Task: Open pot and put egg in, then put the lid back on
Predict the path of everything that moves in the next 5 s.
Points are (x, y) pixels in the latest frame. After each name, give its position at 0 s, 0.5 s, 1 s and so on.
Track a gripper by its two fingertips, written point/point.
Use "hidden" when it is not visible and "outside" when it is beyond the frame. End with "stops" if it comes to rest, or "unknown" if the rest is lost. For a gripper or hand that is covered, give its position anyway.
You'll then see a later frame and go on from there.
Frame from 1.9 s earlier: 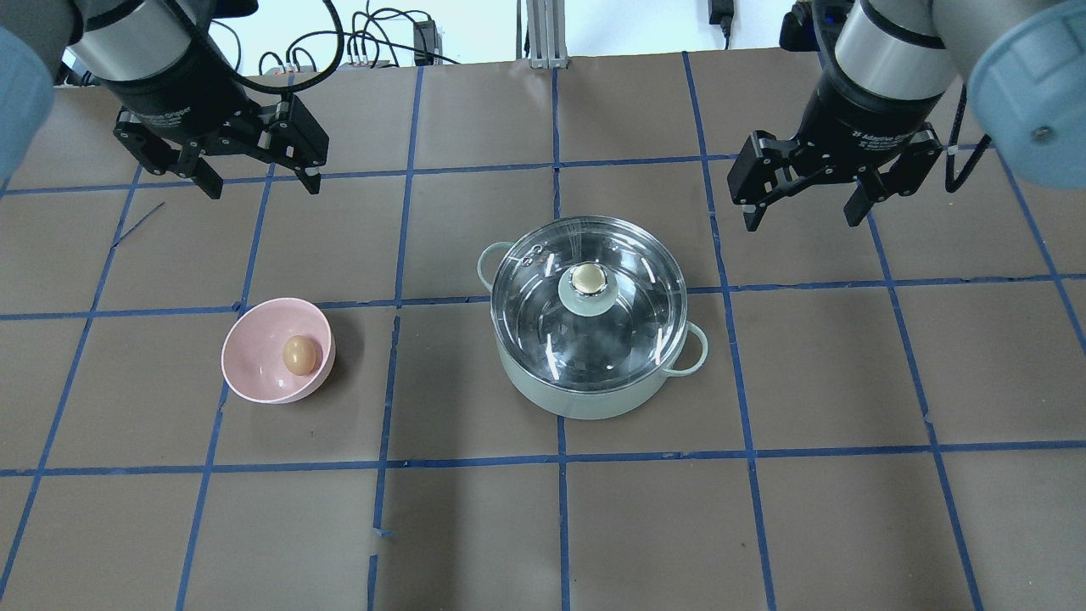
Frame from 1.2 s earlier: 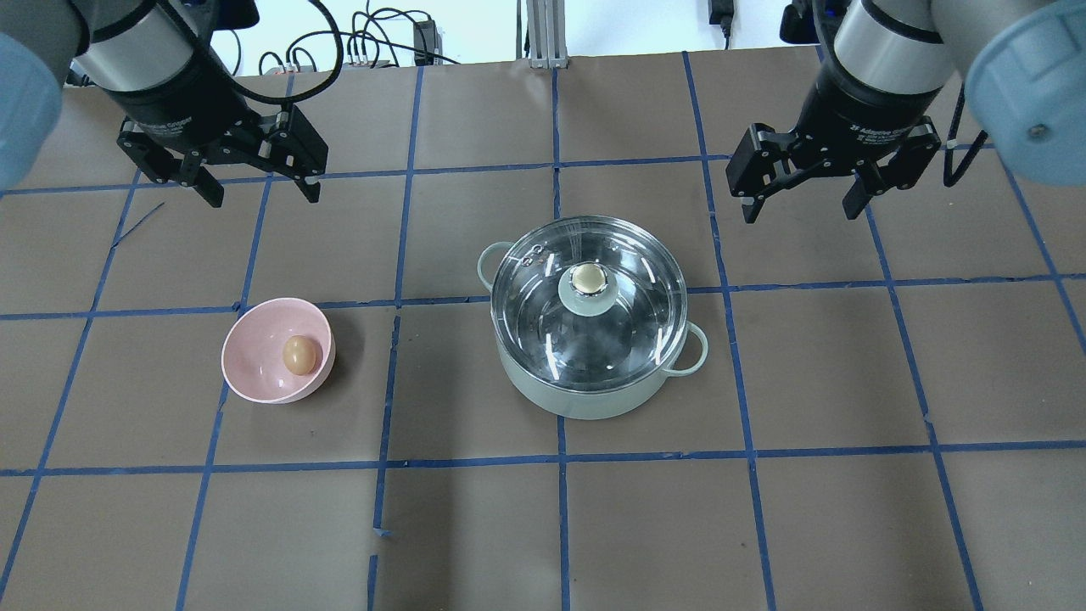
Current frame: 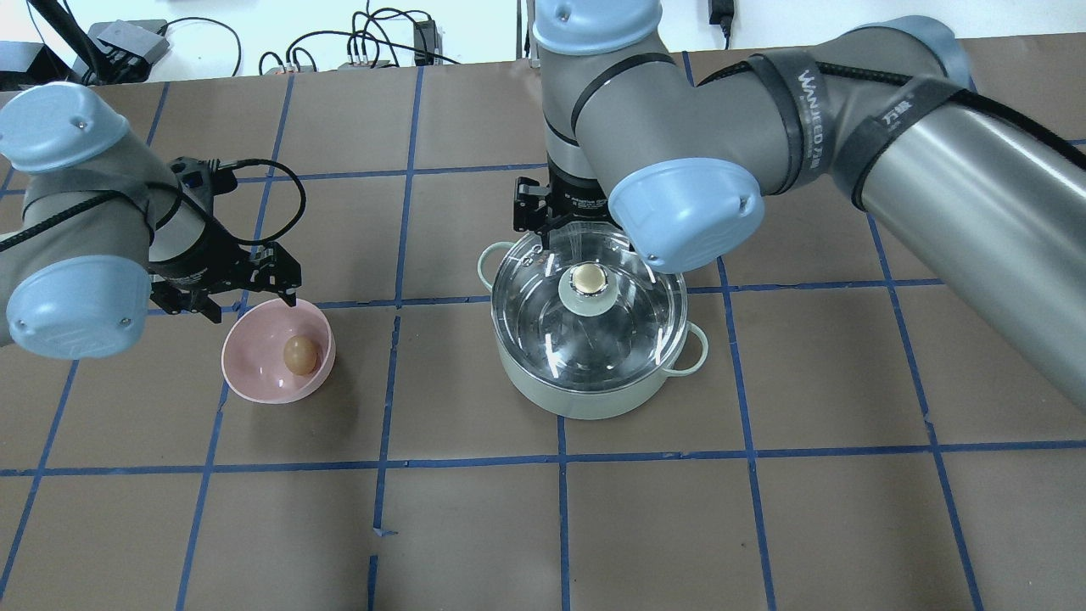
glass pot lid: (589, 302) (589, 302) (589, 302) (588, 302) (590, 294) (602, 272) (686, 221) (750, 195) (800, 180) (816, 179) (820, 181)
robot's left gripper: (223, 315)/(292, 299) (232, 334)/(296, 319) (226, 341)/(288, 326) (234, 342)/(293, 328) (250, 344)/(306, 332) (260, 347)/(315, 334) (263, 348)/(318, 336) (265, 352)/(319, 339) (267, 360)/(321, 347) (271, 364)/(322, 352) (274, 365)/(321, 354)
robot's right gripper: (553, 242)/(631, 244) (552, 266)/(626, 268) (556, 278)/(626, 281) (563, 282)/(618, 284) (571, 281)/(610, 283) (583, 242)/(625, 245) (679, 187)/(725, 191) (735, 164)/(783, 169) (794, 145)/(845, 148) (806, 149)/(857, 151) (807, 151)/(859, 152)

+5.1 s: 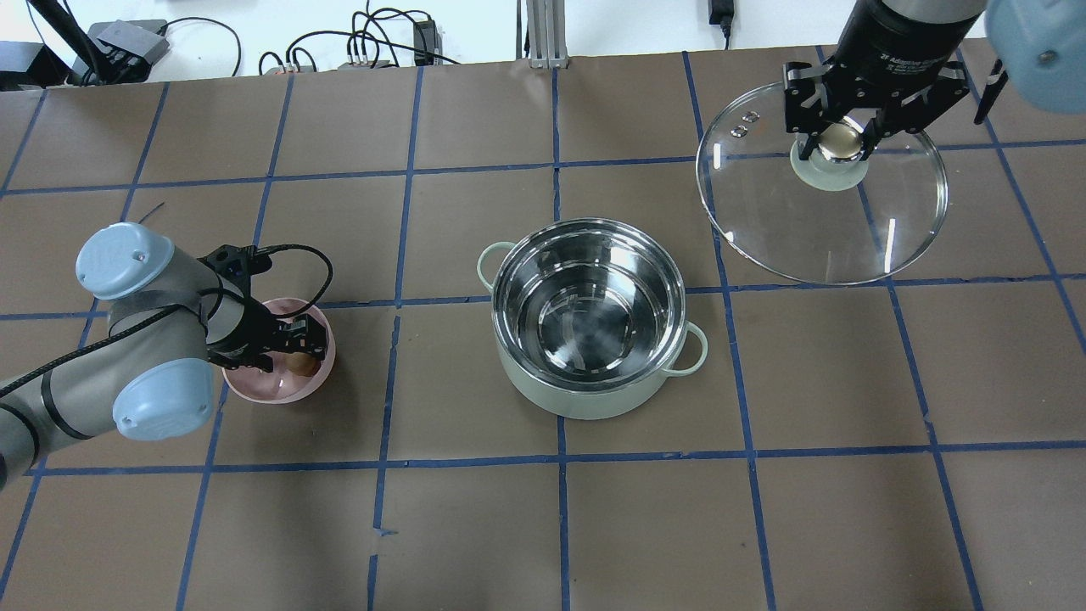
brown egg: (302, 358) (301, 358) (299, 358) (297, 358) (291, 326) (303, 270) (423, 248) (529, 232) (543, 254) (558, 267) (554, 281)
robot's left gripper: (274, 365)/(321, 354) (277, 362)/(319, 352) (285, 359)/(313, 352) (284, 357)/(312, 350) (278, 331)/(307, 324) (287, 273)/(319, 265) (396, 236)/(430, 228) (517, 228)/(553, 225) (527, 250)/(560, 249) (548, 261)/(581, 262) (538, 252)/(582, 254)

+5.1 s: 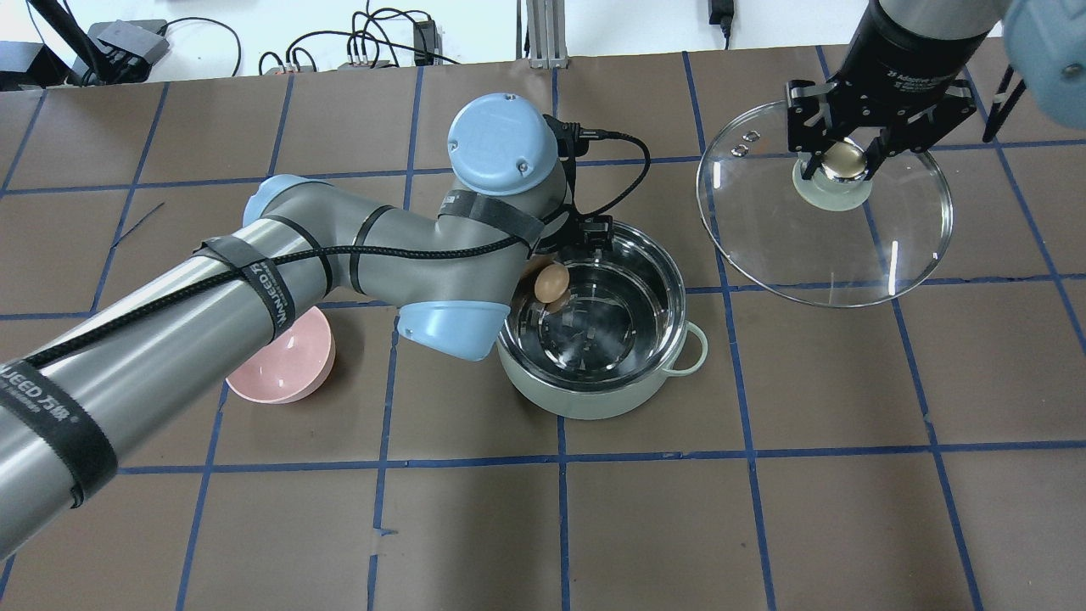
glass pot lid: (825, 204) (812, 204) (731, 228) (643, 256) (591, 275) (588, 285) (585, 289) (584, 292) stops
robot's left gripper: (532, 246)/(584, 247) (442, 205)/(515, 200) (289, 208)/(383, 208) (188, 214)/(290, 206) (193, 237)/(291, 226) (196, 229)/(289, 227) stops
robot's right gripper: (810, 171)/(862, 172) (800, 171)/(852, 173) (735, 169)/(784, 173) (599, 210)/(643, 213) (570, 250)/(612, 251) (568, 259)/(608, 259) (566, 263)/(606, 263) (566, 264)/(606, 265) (566, 265)/(608, 266) (563, 265)/(614, 266) (571, 261)/(625, 260)

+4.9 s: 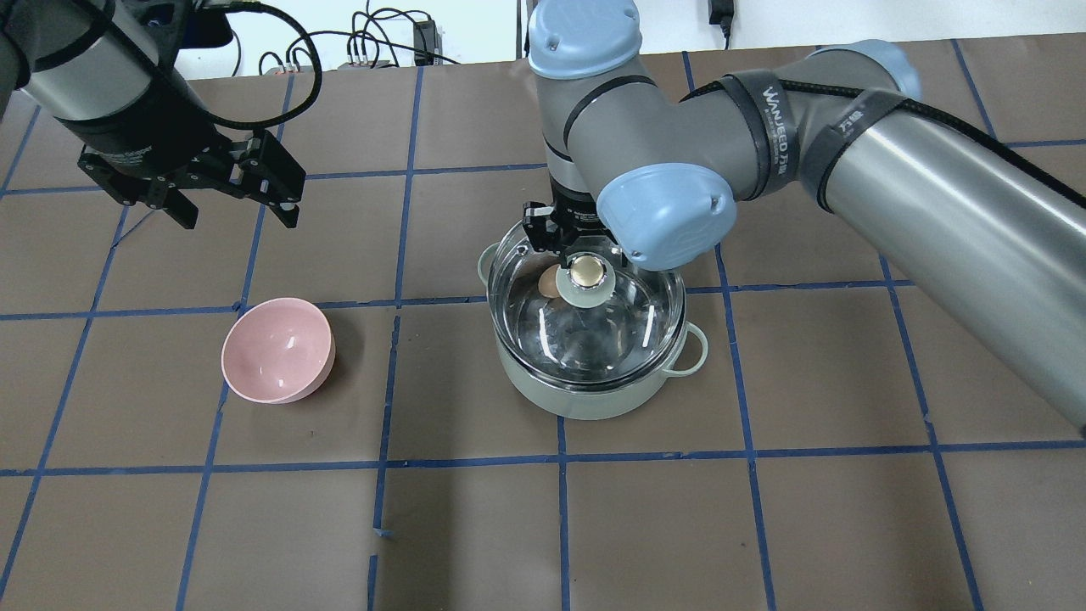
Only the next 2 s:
robot's right gripper: (570, 262)/(624, 261) (567, 243)/(621, 243) (590, 150)/(649, 154) (680, 123)/(756, 130) (720, 114)/(813, 117)

